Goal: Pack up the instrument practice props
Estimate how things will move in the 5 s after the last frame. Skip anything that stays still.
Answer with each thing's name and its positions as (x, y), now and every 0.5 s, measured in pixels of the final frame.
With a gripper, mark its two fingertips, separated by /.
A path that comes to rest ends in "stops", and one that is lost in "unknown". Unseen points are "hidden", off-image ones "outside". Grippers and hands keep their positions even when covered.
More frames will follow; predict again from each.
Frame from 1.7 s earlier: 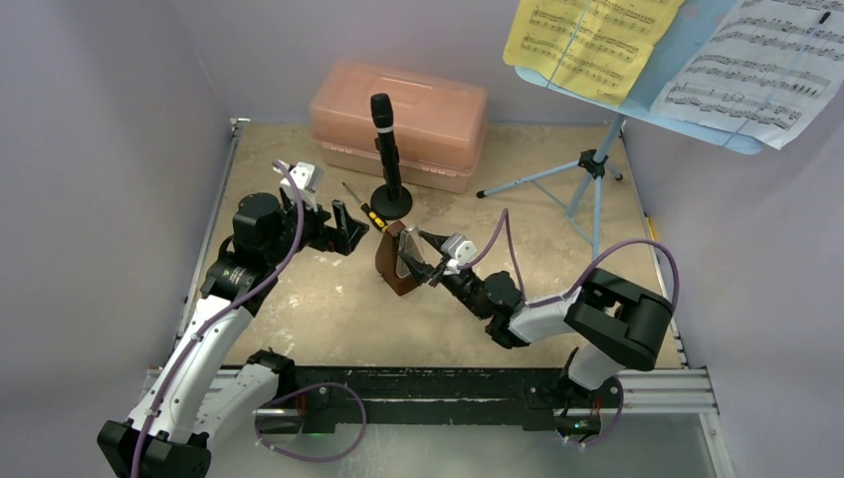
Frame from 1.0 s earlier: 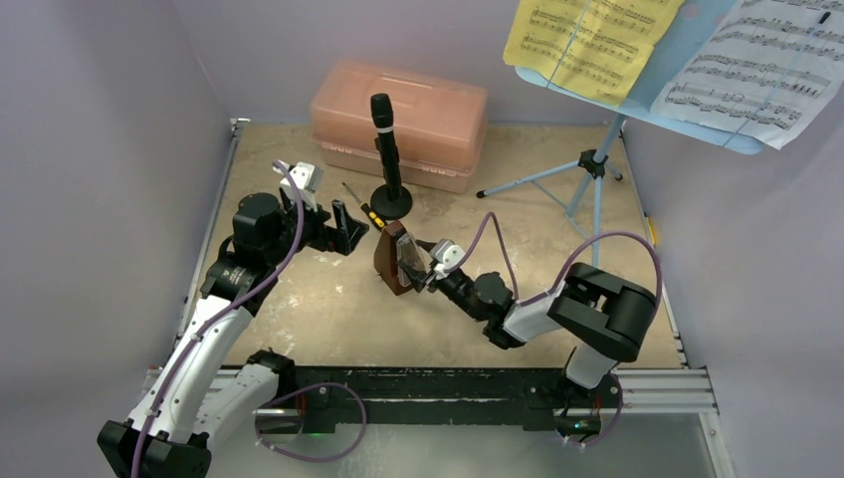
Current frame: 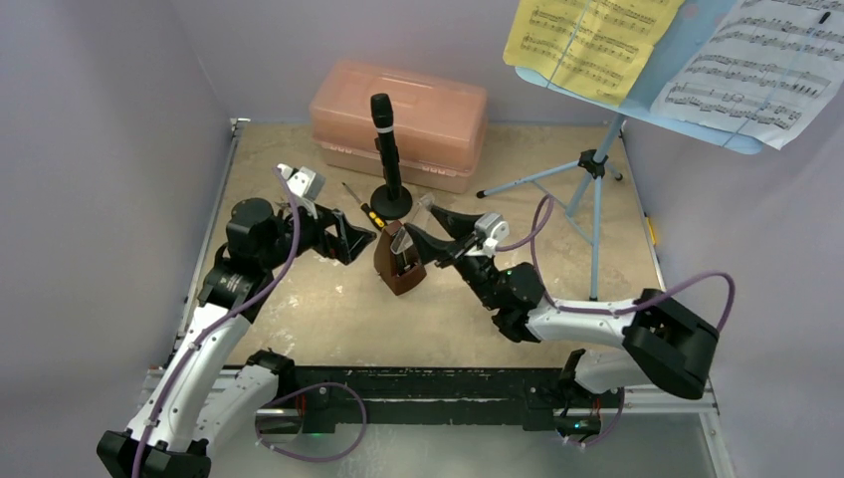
clear plastic metronome cover: (411, 224) (396, 207) (385, 216) (379, 222) (378, 223) (380, 222) (381, 227) (383, 232) (398, 237) (418, 246) (417, 250)
robot's left gripper: (347, 217)/(375, 233) (363, 224)/(383, 249) (366, 226)/(384, 246) (375, 237)/(380, 242) (378, 242)/(380, 244) (379, 244)/(381, 246) (380, 246)/(382, 248) (382, 248)/(383, 250) (375, 238)/(386, 255) (357, 226)/(381, 244) (326, 218)/(362, 226)
robot's right gripper: (409, 221)/(428, 206) (390, 198)/(409, 189) (378, 214)/(397, 206) (362, 220)/(381, 212) (364, 220)/(383, 213) (357, 224)/(386, 214) (360, 223)/(387, 215) (368, 215)/(386, 210) (389, 220)/(407, 213) (415, 235)/(433, 222) (410, 239)/(427, 225)

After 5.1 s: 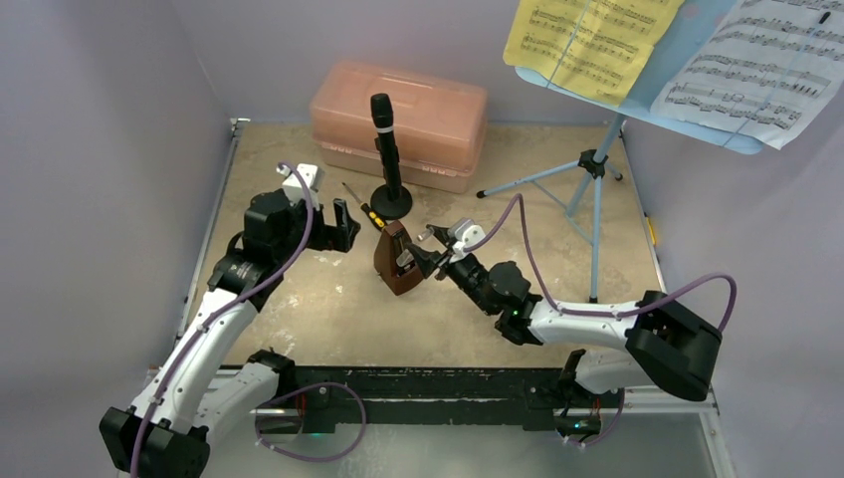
robot's right gripper: (408, 241)/(425, 227) (402, 248)/(418, 234) (400, 252)/(416, 237) (397, 252)/(413, 238) stops

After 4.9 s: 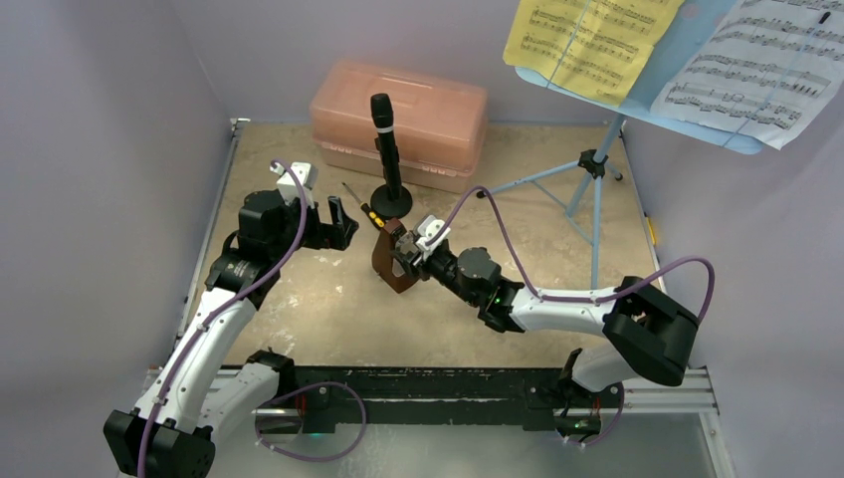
robot's left gripper: (322, 219)/(357, 223) (323, 219)/(358, 224) (323, 219)/(358, 224) (323, 219)/(358, 224) (324, 219)/(358, 224) (335, 218)/(367, 227) (348, 220)/(376, 232) (371, 230)/(401, 242) (383, 226)/(415, 236) (391, 228)/(410, 235) (396, 228)/(411, 234)
robot's right gripper: (393, 248)/(408, 232) (396, 250)/(410, 234) (393, 250)/(407, 234) (393, 248)/(407, 232) (392, 247)/(406, 232) (389, 248)/(406, 230) (388, 251)/(409, 229) (400, 260)/(427, 233) (418, 267)/(445, 243) stops

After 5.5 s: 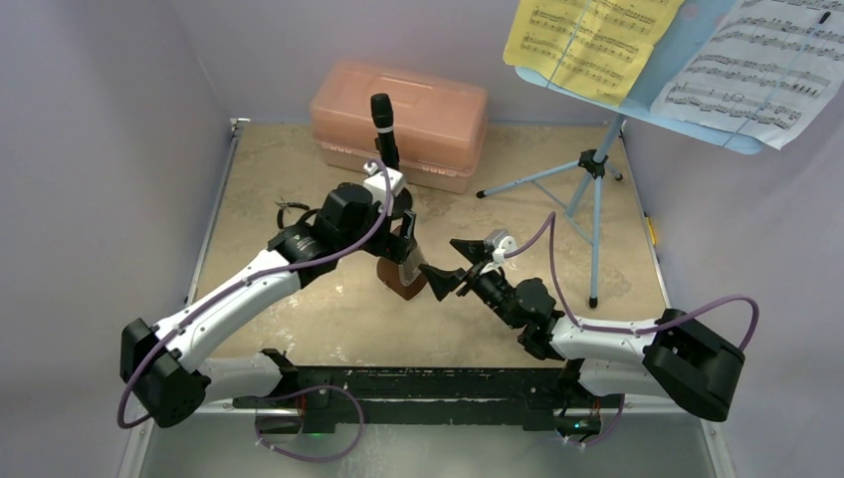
brown wooden metronome: (402, 263) (402, 263) (402, 263) (402, 263) (402, 264) (406, 266) (403, 264) (363, 252) (365, 249) (351, 246) (334, 243)
clear plastic metronome cover: (410, 260) (409, 259) (409, 259) (409, 260) (409, 261) (412, 264) (409, 262) (368, 249) (370, 245) (357, 242) (342, 239)
robot's left gripper: (384, 229)/(416, 243) (346, 214)/(386, 226) (334, 223)/(374, 235) (311, 229)/(351, 234) (310, 233)/(350, 239) (307, 233)/(348, 238) (312, 234)/(351, 240) (299, 229)/(340, 233) (315, 228)/(355, 234) (340, 223)/(376, 228) (346, 219)/(366, 220)
robot's right gripper: (422, 263)/(450, 240) (425, 261)/(454, 238) (415, 257)/(445, 235) (384, 249)/(414, 224) (382, 246)/(398, 232) (385, 246)/(403, 233) (384, 246)/(402, 232) (335, 234)/(350, 217) (353, 236)/(378, 208) (394, 262)/(420, 231) (409, 260)/(437, 232)

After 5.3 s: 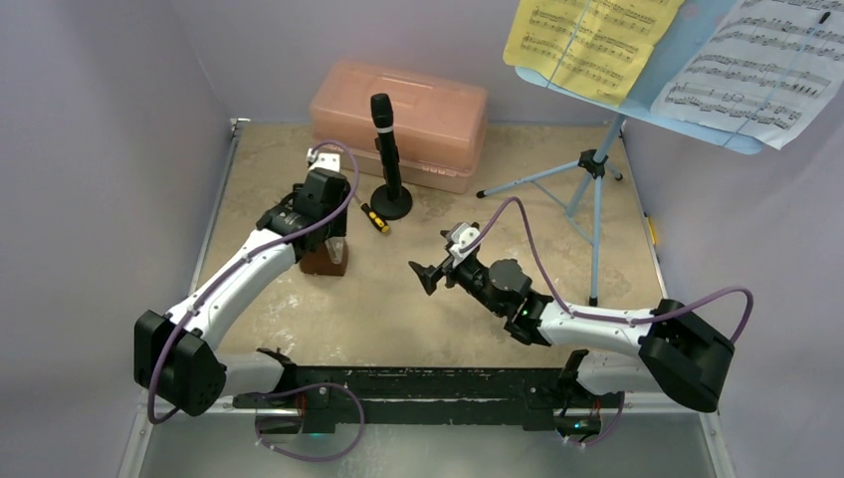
brown wooden metronome: (324, 242) (255, 229) (248, 221) (247, 209) stops
clear plastic metronome cover: (334, 238) (266, 221) (260, 214) (260, 201) (257, 201) hidden hidden hidden hidden hidden hidden
black microphone on round-base stand: (388, 158) (388, 158) (388, 158) (388, 158) (388, 158) (388, 158) (388, 158) (388, 158) (399, 166) (420, 196) (422, 236)
robot's left gripper: (312, 220)/(334, 221) (238, 209)/(259, 204) (229, 195)/(249, 191) (236, 178)/(257, 177) (209, 176)/(238, 170) (228, 157)/(271, 149) (236, 155)/(280, 144) (237, 155)/(282, 145) (239, 155)/(284, 144) (261, 157)/(305, 152) (312, 180)/(348, 187)
robot's right gripper: (411, 260)/(440, 232) (421, 260)/(451, 234) (425, 258)/(456, 232) (423, 263)/(453, 237) (414, 253)/(445, 227) (392, 217)/(426, 193) (381, 171)/(419, 158) (374, 155)/(410, 145) (388, 155)/(403, 150) (419, 190)/(433, 182) (421, 239)/(432, 226)

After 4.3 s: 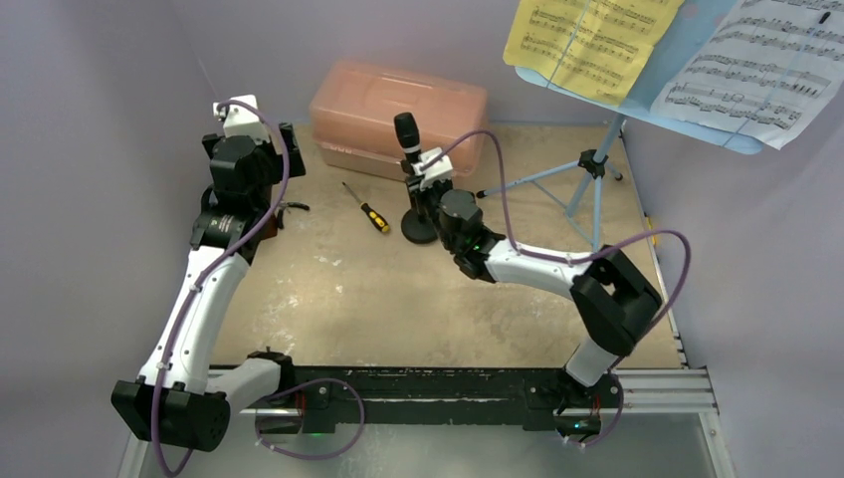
black microphone on round-base stand: (417, 181) (426, 225) (416, 256) (411, 264) (409, 270) (413, 269) (413, 269) (413, 269) (414, 270) (419, 272) (438, 275)
robot's left gripper: (246, 154)/(291, 146) (297, 167)/(336, 170) (341, 209)/(369, 221) (355, 229)/(378, 250) (369, 230)/(383, 264) (389, 235)/(391, 268) (406, 244)/(404, 269) (408, 255)/(406, 268) (407, 255)/(406, 268) (407, 253)/(406, 265) (405, 255)/(405, 261)
robot's right gripper: (409, 174)/(425, 167) (420, 222)/(433, 210) (416, 257)/(424, 242) (410, 270)/(417, 253) (408, 276)/(416, 250) (409, 279)/(421, 244) (407, 270)/(419, 235) (403, 260)/(417, 228) (405, 250)/(411, 238) (422, 253)/(429, 240) (439, 254)/(447, 240)

